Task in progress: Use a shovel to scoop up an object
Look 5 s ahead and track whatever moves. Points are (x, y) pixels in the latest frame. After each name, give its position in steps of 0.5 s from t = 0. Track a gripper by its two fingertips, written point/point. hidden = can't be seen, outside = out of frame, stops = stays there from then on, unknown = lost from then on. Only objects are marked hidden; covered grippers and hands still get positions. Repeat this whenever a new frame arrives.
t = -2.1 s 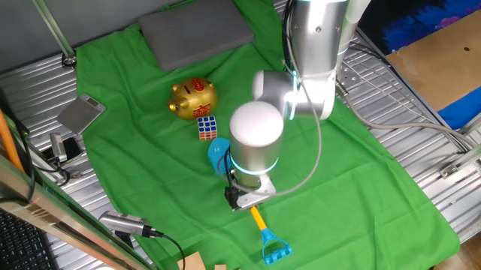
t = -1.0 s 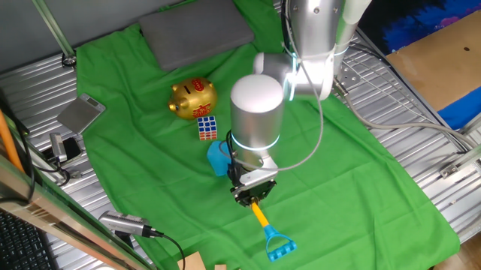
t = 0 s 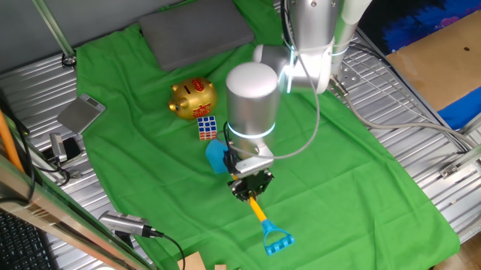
blue and yellow toy shovel: (249, 195) (247, 190) (246, 187) (246, 184) (246, 184) (244, 182) stops
gripper: (253, 200)/(249, 202) (251, 194)/(247, 196) (251, 188)/(246, 190) (250, 188)/(246, 190) (250, 188)/(246, 190) (249, 186)/(244, 188) stops

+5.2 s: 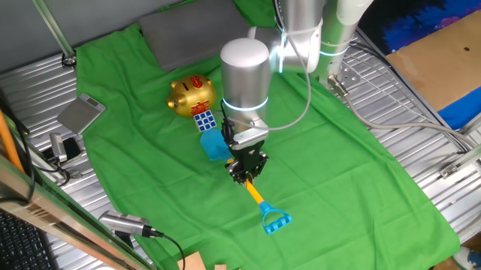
gripper: (250, 184)/(246, 186) (250, 183)/(246, 185) (250, 183)/(246, 185) (250, 183)/(246, 185) (251, 181)/(246, 183) (251, 180)/(247, 182) (253, 179)/(249, 181) (251, 181)/(247, 183) (251, 180)/(247, 182) (251, 178)/(247, 180) (251, 174)/(247, 176)

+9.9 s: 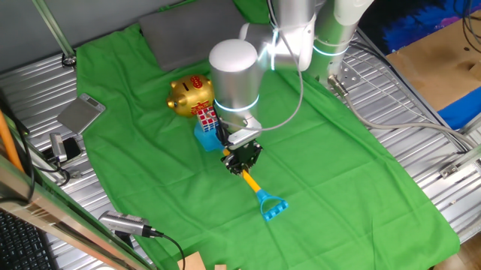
blue and yellow toy shovel: (240, 169) (239, 167) (238, 166) (238, 166) (238, 165) (238, 166) (238, 170) (232, 175) (226, 182) (220, 189) (216, 195)
Rubik's cube: (207, 119) (207, 119) (207, 120) (210, 121) (210, 121) (210, 123) (210, 128) (203, 133) (196, 140) (189, 147) (183, 153)
gripper: (246, 172)/(242, 175) (245, 171)/(242, 174) (245, 171)/(241, 173) (245, 171)/(241, 173) (245, 170)/(241, 173) (246, 169)/(242, 172) (245, 176)/(241, 178) (239, 180)/(235, 183) (230, 189)/(226, 192) (223, 198)/(219, 201) (222, 199)/(218, 202)

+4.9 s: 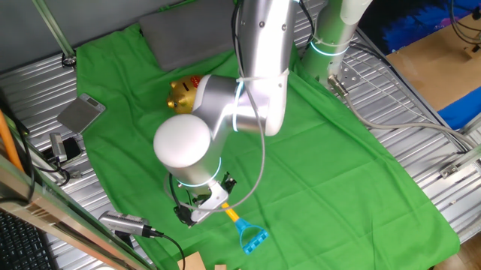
Rubik's cube: (183, 153) (182, 154) (179, 155) (175, 157) (171, 160) (167, 162) (165, 164) (165, 165) stops

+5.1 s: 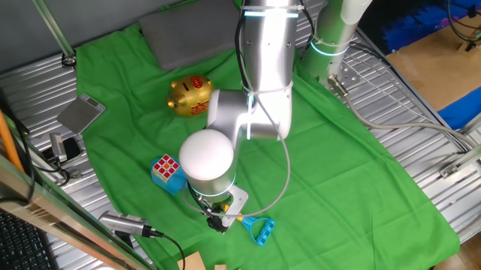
gripper: (223, 203)/(220, 207) (225, 199)/(217, 211) (227, 189)/(212, 211) (222, 171)/(208, 188) (219, 152)/(210, 160) (216, 155)/(216, 155) (216, 154)/(216, 154) (212, 153)/(212, 153) (186, 145)/(186, 145) (175, 138)/(175, 138) (175, 138)/(175, 138)

